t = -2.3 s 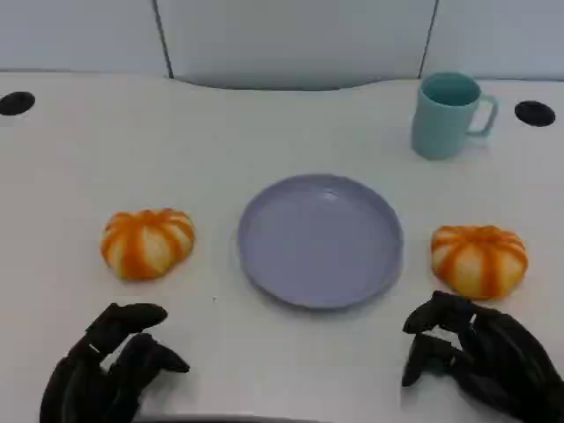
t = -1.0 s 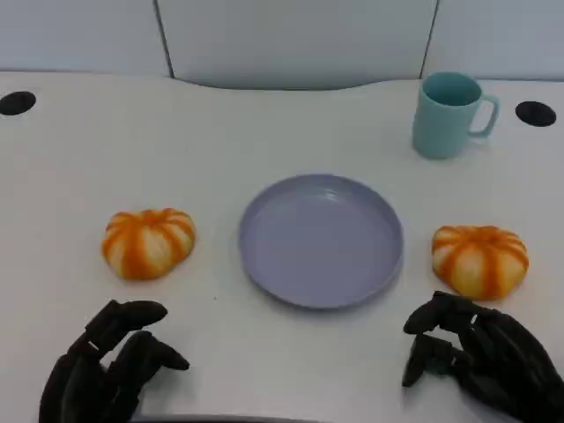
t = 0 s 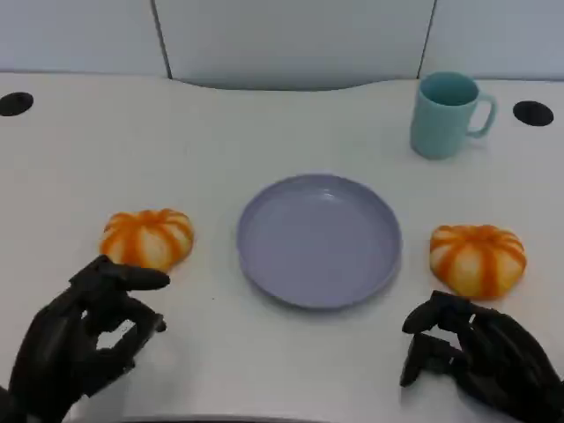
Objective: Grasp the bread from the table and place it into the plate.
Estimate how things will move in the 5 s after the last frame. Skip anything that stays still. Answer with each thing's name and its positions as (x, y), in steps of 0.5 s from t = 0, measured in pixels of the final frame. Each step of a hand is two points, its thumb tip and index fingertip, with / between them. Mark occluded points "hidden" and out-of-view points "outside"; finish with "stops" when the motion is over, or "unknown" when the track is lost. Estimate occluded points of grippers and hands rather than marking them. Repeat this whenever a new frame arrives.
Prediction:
orange striped bread bun: (147, 243) (147, 243) (147, 243) (147, 243) (147, 243) (147, 243) (147, 243) (147, 243) (149, 243) (153, 245) (158, 247)
left robot hand: (163, 326)/(167, 280) (154, 326)/(174, 241) (139, 286)/(160, 182) (137, 271)/(159, 176) (139, 267)/(148, 178) (141, 264)/(154, 182) (147, 268)/(159, 196) (145, 267)/(158, 204) (148, 269)/(161, 211) (151, 271)/(162, 215) (153, 273)/(163, 220)
right robot hand: (404, 383)/(405, 330) (402, 381)/(404, 327) (398, 381)/(400, 326) (395, 385)/(396, 330) (397, 387)/(397, 331) (397, 388)/(397, 333) (397, 390)/(397, 335) (397, 392)/(397, 337) (397, 396)/(397, 341) (399, 405)/(397, 348) (403, 413)/(399, 355)

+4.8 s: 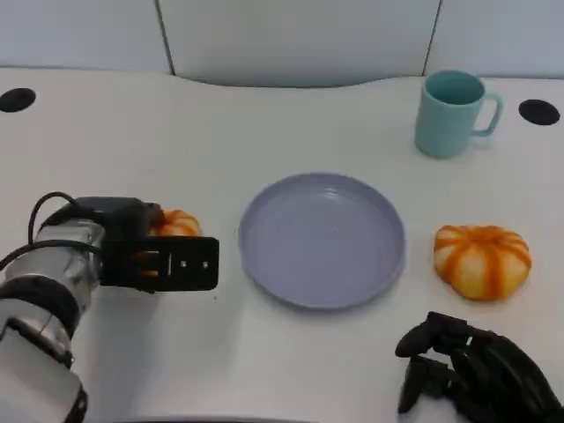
orange striped bread bun: (156, 246) (160, 249) (156, 238) (152, 227) (185, 201) (227, 171) (276, 166) (313, 196) (317, 219) (320, 233) (320, 239)
left robot hand: (152, 272)/(162, 218) (154, 274)/(165, 223) (151, 264)/(160, 215) (148, 253)/(155, 207) (175, 229)/(187, 182) (210, 202)/(228, 154) (254, 198)/(278, 150) (290, 224)/(317, 179) (293, 246)/(324, 204) (294, 250)/(326, 211) (293, 244)/(327, 198)
right robot hand: (401, 411)/(397, 353) (405, 418)/(401, 359) (405, 419)/(401, 359) (405, 419)/(400, 360) (402, 415)/(398, 356) (399, 409)/(395, 350) (394, 405)/(391, 347) (388, 407)/(385, 349) (383, 412)/(379, 355) stops

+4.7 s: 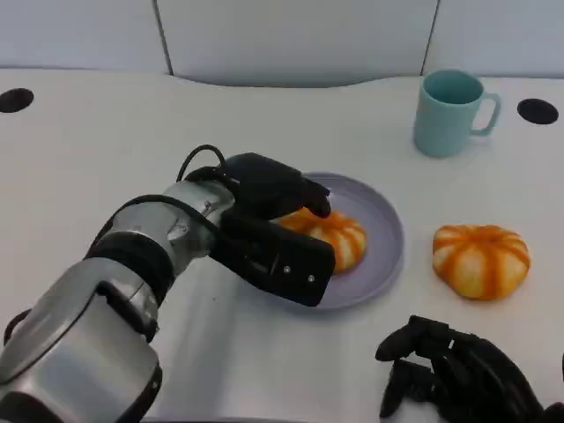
left robot hand: (294, 252)/(326, 213) (293, 239)/(328, 187) (289, 229)/(321, 165) (271, 222)/(294, 153) (251, 219)/(273, 146) (231, 237)/(244, 168) (211, 266)/(211, 206) (194, 310)/(178, 258) (180, 362)/(150, 317) (179, 356)/(148, 312) (178, 351)/(147, 308)
right robot hand: (382, 415)/(378, 357) (382, 415)/(377, 356) (382, 415)/(377, 356) (389, 409)/(386, 349) (396, 398)/(395, 339) (397, 391)/(397, 333) (396, 387)/(396, 330) (395, 385)/(395, 328) (396, 385)/(395, 329) (400, 381)/(398, 324) (403, 377)/(401, 321)

